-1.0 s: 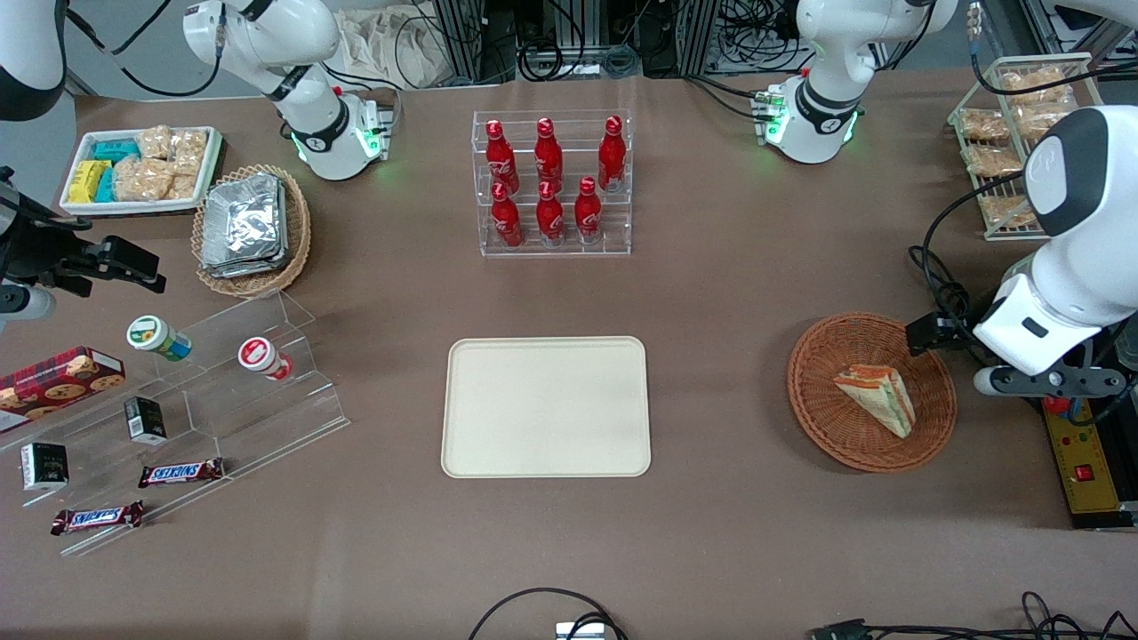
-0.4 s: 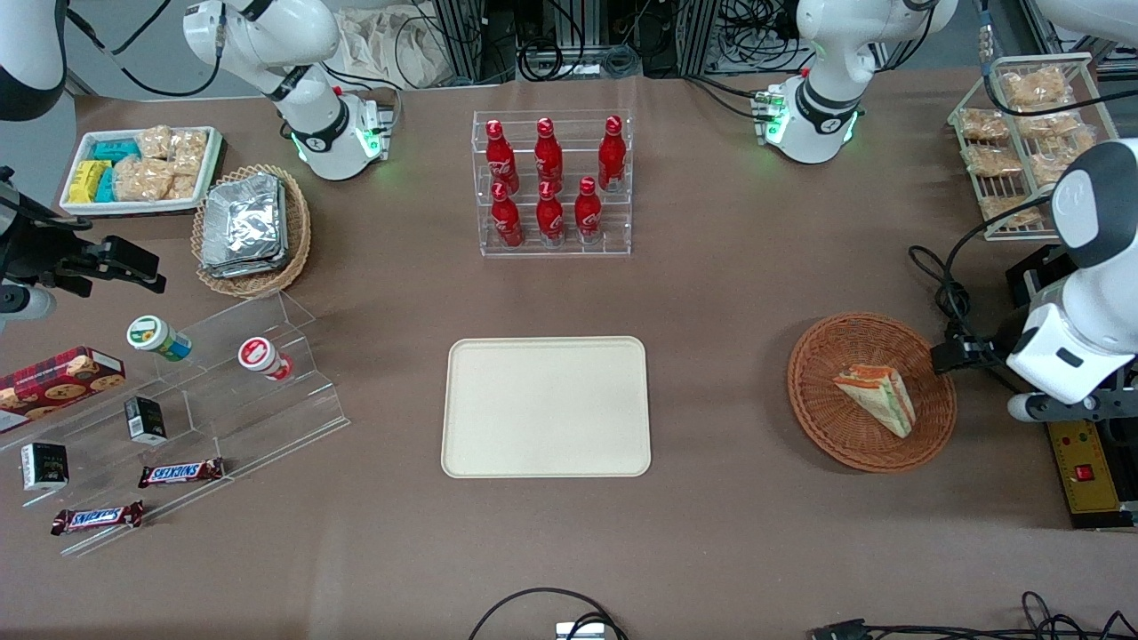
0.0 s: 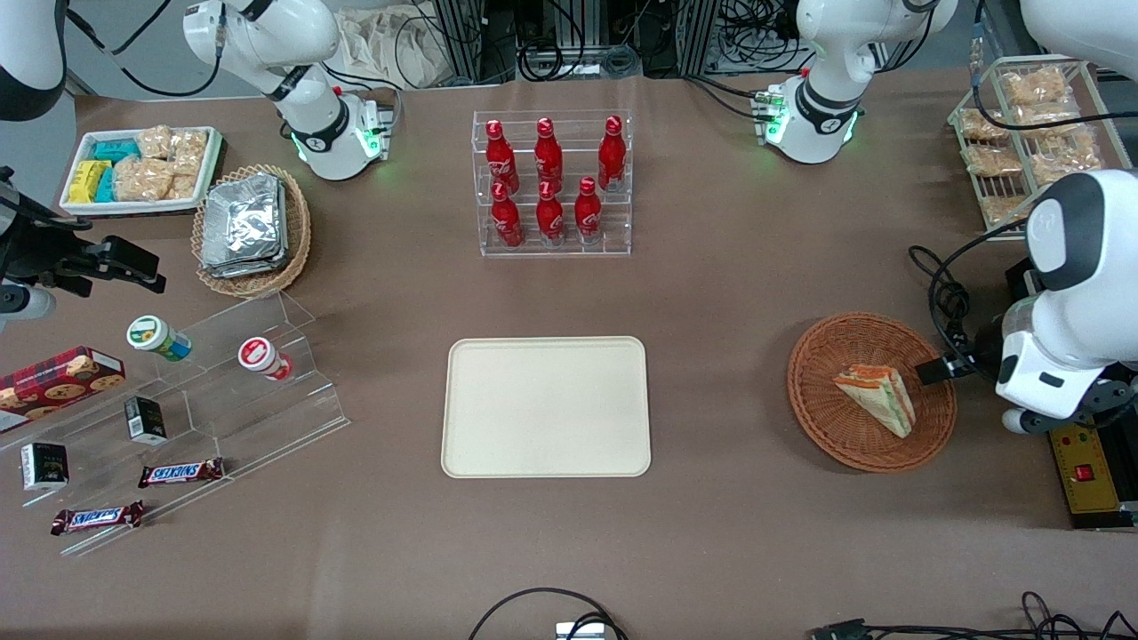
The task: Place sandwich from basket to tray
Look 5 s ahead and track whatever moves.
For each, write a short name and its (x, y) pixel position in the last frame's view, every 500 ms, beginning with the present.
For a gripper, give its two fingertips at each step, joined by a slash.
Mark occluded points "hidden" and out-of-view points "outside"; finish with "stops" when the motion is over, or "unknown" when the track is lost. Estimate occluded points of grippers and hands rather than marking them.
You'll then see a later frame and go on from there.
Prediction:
triangular sandwich: (878, 396) (878, 396) (878, 396) (878, 396) (878, 396) (869, 392) (834, 376) (798, 360) (773, 348) hidden hidden
gripper: (923, 374)/(980, 353) (910, 372)/(954, 339) (898, 389)/(933, 354) (882, 395)/(906, 355) (872, 404)/(895, 365) (874, 400)/(888, 378) (895, 387)/(902, 380) (853, 354)/(862, 350) (743, 331)/(753, 329) (648, 345)/(658, 345) (619, 360)/(627, 361)

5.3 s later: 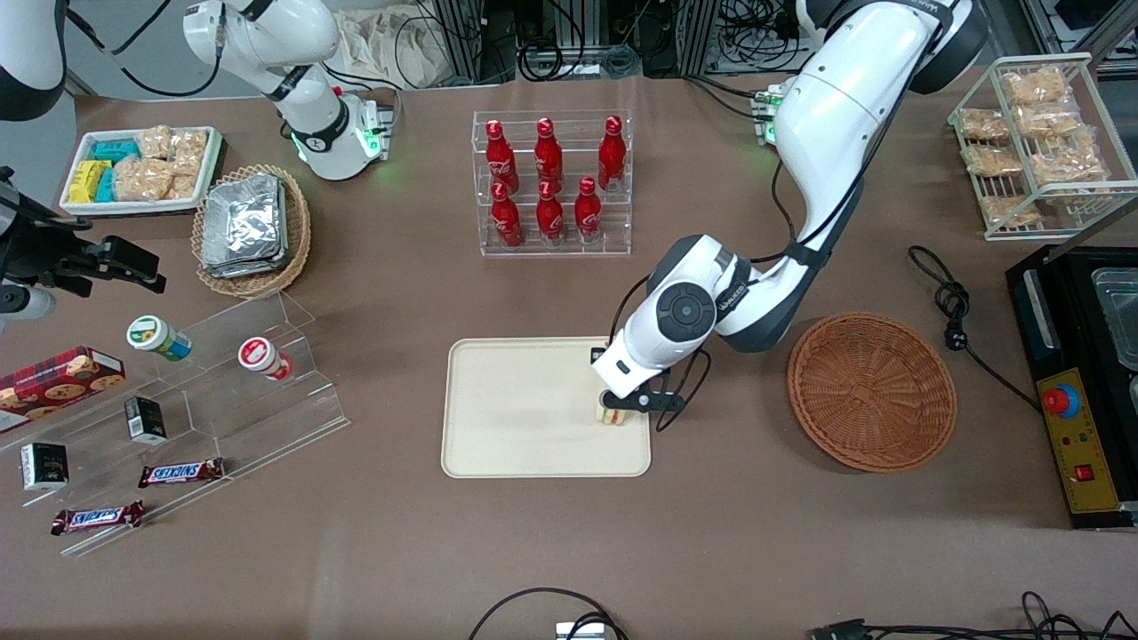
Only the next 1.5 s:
gripper: (615, 369)/(622, 370) (604, 384)/(622, 385) (603, 389)/(654, 391) (699, 343)/(761, 340)

